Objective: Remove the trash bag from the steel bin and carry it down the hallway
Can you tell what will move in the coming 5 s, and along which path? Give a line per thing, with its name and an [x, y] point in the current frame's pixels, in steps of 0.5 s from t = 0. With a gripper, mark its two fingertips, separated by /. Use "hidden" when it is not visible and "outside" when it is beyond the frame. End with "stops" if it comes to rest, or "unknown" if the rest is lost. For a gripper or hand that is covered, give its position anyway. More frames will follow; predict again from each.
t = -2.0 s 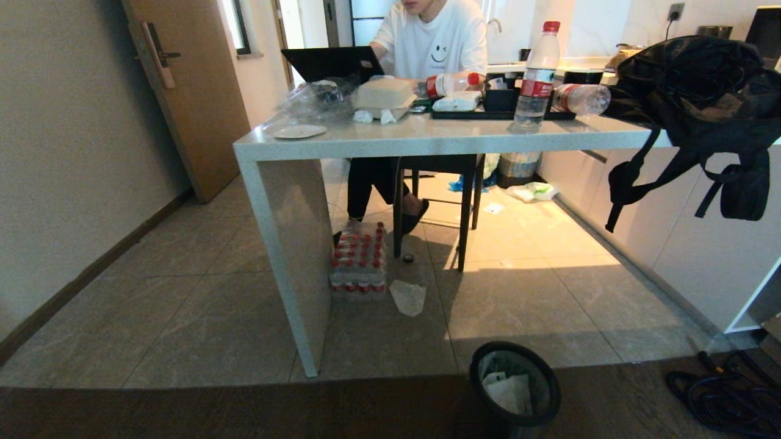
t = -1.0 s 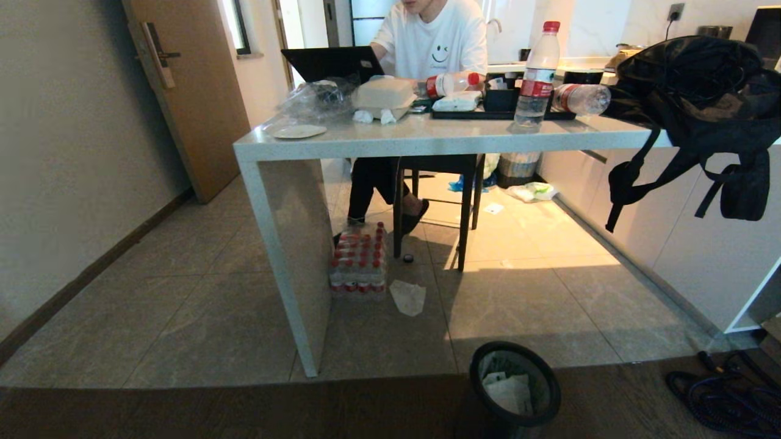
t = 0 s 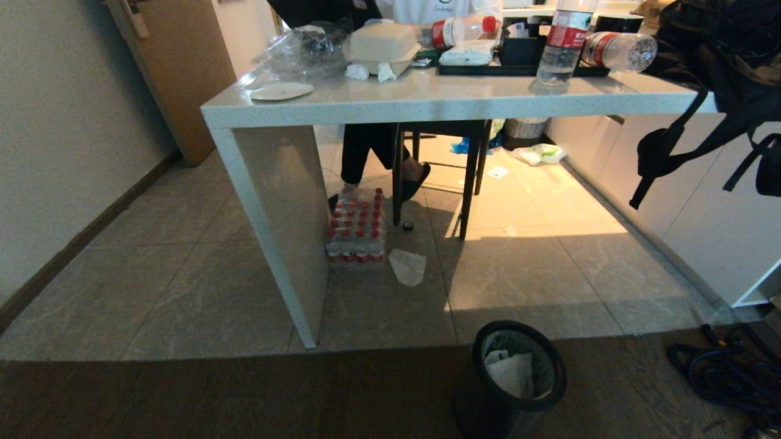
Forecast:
steel bin outer shell with black rim: [510, 382] [513, 369] [516, 354] [522, 341] [527, 328] [531, 319] stops
inner bin bucket with black base: [504, 382] [507, 367] [510, 350] [516, 334] [521, 317] [525, 306] stops
white plastic trash bag: [515, 368] [519, 358] [525, 345] [531, 334] [537, 322] [541, 314] stops
robot's right gripper: outside outside outside outside outside outside outside outside [694, 373]/[696, 374] [644, 343]/[646, 343] [612, 324]/[637, 333]

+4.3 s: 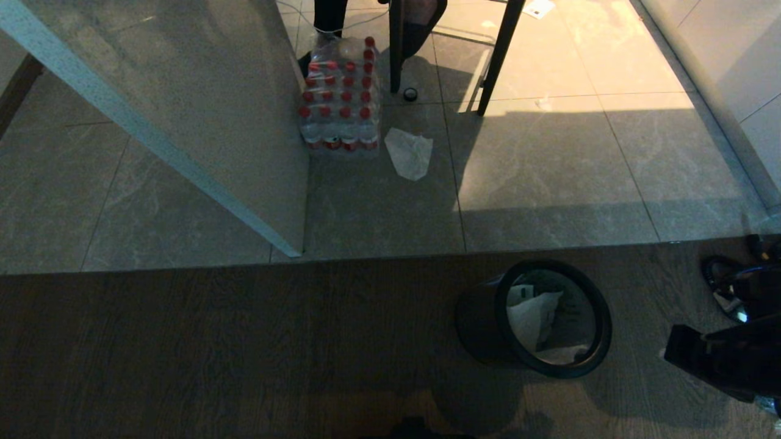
steel bin outer shell with black rim: [533, 318] [533, 318] [533, 318] [533, 318] [533, 316] [533, 314] [550, 300] [578, 279] [638, 228] [681, 192] [686, 233]
robot's right gripper: [660, 358]/[662, 358] [632, 340]/[639, 343] [597, 320]/[635, 334] [578, 319]/[624, 338] [575, 322]/[610, 337] [587, 321]/[598, 326] [601, 312]/[613, 317] [641, 276]/[655, 282] [740, 210]/[757, 218] outside outside

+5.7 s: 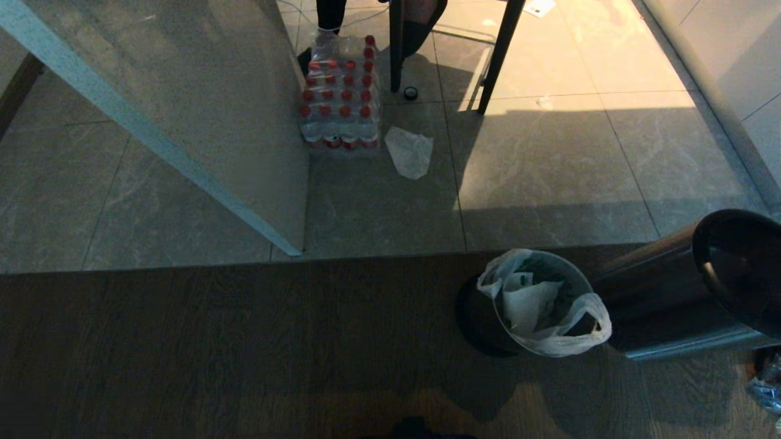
steel bin outer shell with black rim: [693, 288] [689, 302] [684, 317] [681, 328] stops
robot's right gripper: outside [749, 336]/[760, 342] [728, 352]/[760, 368] [752, 319]/outside [673, 276]/[730, 290] [623, 261]/[646, 261] [560, 256]/[562, 256] [509, 275]/[510, 274] [468, 312]/[486, 287] [468, 321]/[490, 288] [469, 300]/[495, 269]

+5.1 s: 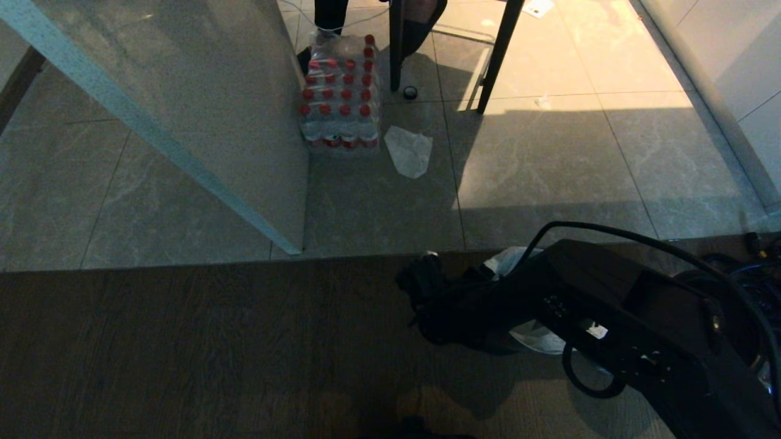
inner bin bucket with black base: [527, 304] [527, 304] [527, 304] [527, 304] [527, 304] [527, 304] [527, 304] [527, 304] [527, 304] [534, 297] [539, 290]
white plastic trash bag: [542, 302] [542, 302] [542, 302] [542, 302] [543, 300] [544, 297] [544, 297] [543, 299] [543, 299] [551, 293] [559, 287]
robot's right gripper: [467, 292]/[493, 262] [481, 286]/[504, 254] [484, 288]/[506, 253] [484, 295]/[505, 258] [478, 267]/[503, 237] [487, 254]/[515, 224] [481, 253]/[509, 222] [476, 287]/[500, 251] [488, 310]/[510, 273] [498, 310]/[519, 273] [495, 286]/[518, 252]

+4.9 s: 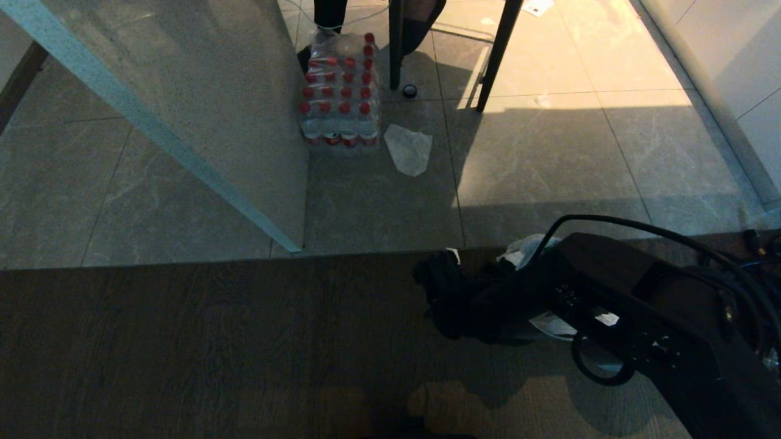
robot's right gripper: [496, 288]/[520, 254] [491, 279]/[515, 247] [500, 267]/[525, 236] [505, 251]/[532, 221] [508, 246]/[536, 217] [514, 235]/[544, 206] [520, 232]/[552, 201] [527, 231]/[561, 199] [531, 226]/[568, 193] [555, 235]/[596, 202] [564, 228]/[608, 195]

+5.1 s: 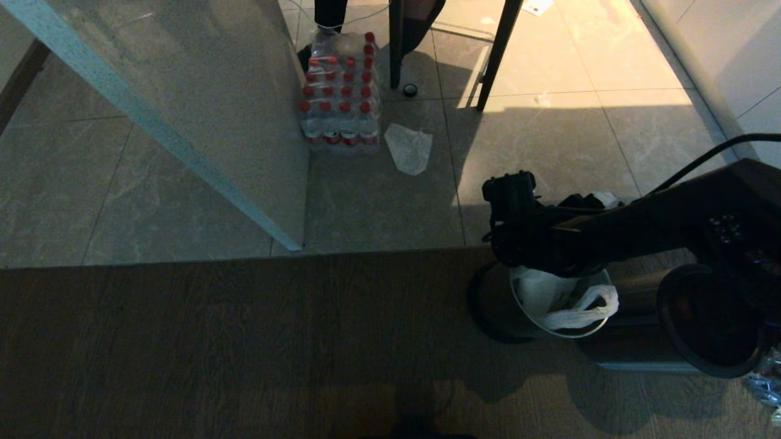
robot's right gripper: [564, 229]/[608, 195] [558, 232]/[600, 198] [577, 254]/[623, 218] [595, 263]/[660, 234] [605, 289]/[681, 265] [644, 333]/[726, 302] [699, 348]/[757, 286] [702, 315]/[768, 259] [697, 332]/[760, 279] [691, 366]/[737, 304] [683, 359]/[705, 290]

